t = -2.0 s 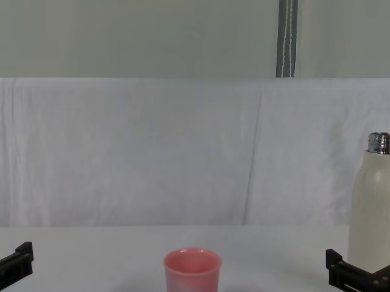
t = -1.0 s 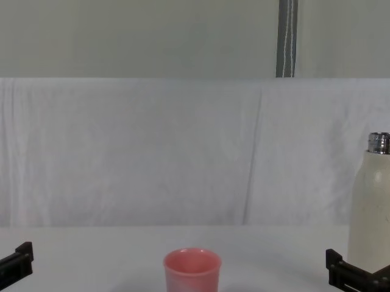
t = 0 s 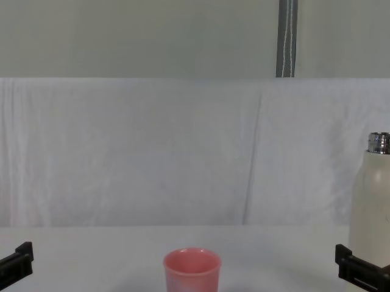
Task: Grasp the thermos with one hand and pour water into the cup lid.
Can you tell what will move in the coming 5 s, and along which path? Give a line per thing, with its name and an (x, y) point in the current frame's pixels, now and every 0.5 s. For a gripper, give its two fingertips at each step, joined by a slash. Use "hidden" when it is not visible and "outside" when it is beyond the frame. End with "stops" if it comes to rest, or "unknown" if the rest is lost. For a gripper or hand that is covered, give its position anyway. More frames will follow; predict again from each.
cream thermos bottle: (379, 220) (379, 220) (379, 220) (379, 220) (379, 220) (379, 220) (378, 220) (377, 220) (377, 220) (378, 218) (378, 212)
robot's right gripper: (337, 244)/outside (344, 235)/outside (364, 224)/outside (364, 216)/outside (361, 213)/outside (356, 209)/outside (350, 207)/outside (348, 205)/outside (344, 205)/outside (346, 205)/outside (352, 197)/outside

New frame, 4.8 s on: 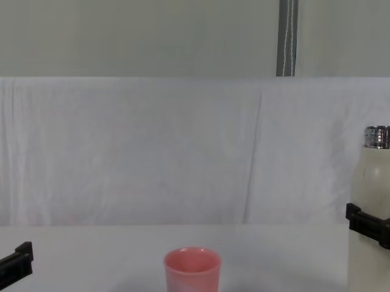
cream thermos bottle: (379, 217) (377, 205) (375, 193) (366, 185) (341, 191) (315, 203) (297, 211) (278, 219) (269, 222) stops
robot's right gripper: (348, 203)/outside (355, 191)/outside (351, 173)/outside (330, 176)/(378, 151) (300, 184)/(344, 153) (280, 214)/(312, 168) (263, 233)/(288, 182) (253, 233)/(275, 180) (246, 242)/(261, 187) stops

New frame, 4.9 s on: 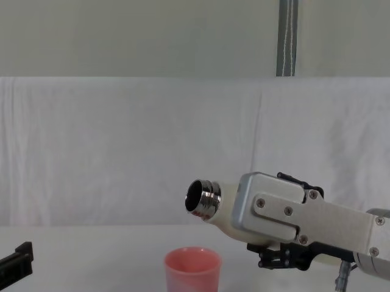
cream thermos bottle: (270, 223) (273, 220) (276, 217) (279, 216) (280, 220) (281, 222) (281, 219) (281, 217) (281, 215) stops
robot's right gripper: (247, 242)/(262, 187) (246, 242)/(260, 187) (252, 241)/(263, 188) (258, 236)/(264, 182) (261, 243)/(263, 188) (263, 247)/(262, 192) (264, 243)/(261, 189) (265, 239)/(263, 185) (266, 238)/(263, 183) (265, 237)/(261, 183) (262, 238)/(262, 183)

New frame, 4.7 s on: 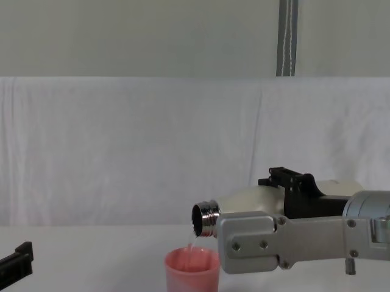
cream thermos bottle: (280, 213) (279, 212) (278, 208) (280, 206) (284, 201) (296, 199) (310, 200) (317, 200) (317, 200) (325, 198) (336, 196)
robot's right gripper: (264, 237)/(261, 183) (260, 236)/(264, 181) (257, 230)/(270, 176) (256, 222)/(274, 169) (255, 216)/(277, 166) (265, 208)/(292, 161) (273, 207)/(307, 165) (281, 199)/(321, 165) (279, 200)/(320, 165) (290, 183)/(334, 158) (303, 184)/(348, 165)

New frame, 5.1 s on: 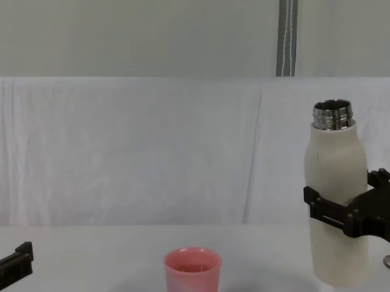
cream thermos bottle: (338, 198) (346, 209) (346, 215) (346, 219) (346, 219) (347, 220) (347, 221) (346, 221) (344, 221) (345, 221) (348, 221)
robot's right gripper: (305, 186)/(350, 168) (314, 198)/(358, 185) (314, 204)/(358, 193) (315, 207)/(358, 197) (315, 206)/(358, 198) (317, 208)/(359, 199) (317, 210)/(360, 200) (316, 209)/(361, 199) (316, 210)/(361, 200) (321, 211)/(367, 200) (327, 212)/(373, 201)

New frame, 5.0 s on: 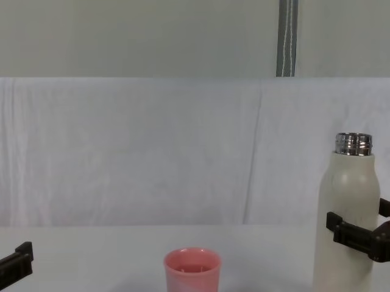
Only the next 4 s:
robot's right gripper: (327, 212)/(373, 201) (330, 215)/(376, 204) (332, 220)/(379, 209) (341, 234)/outside (335, 252)/(384, 240) (317, 270)/(366, 255) (304, 277)/(352, 262) stops

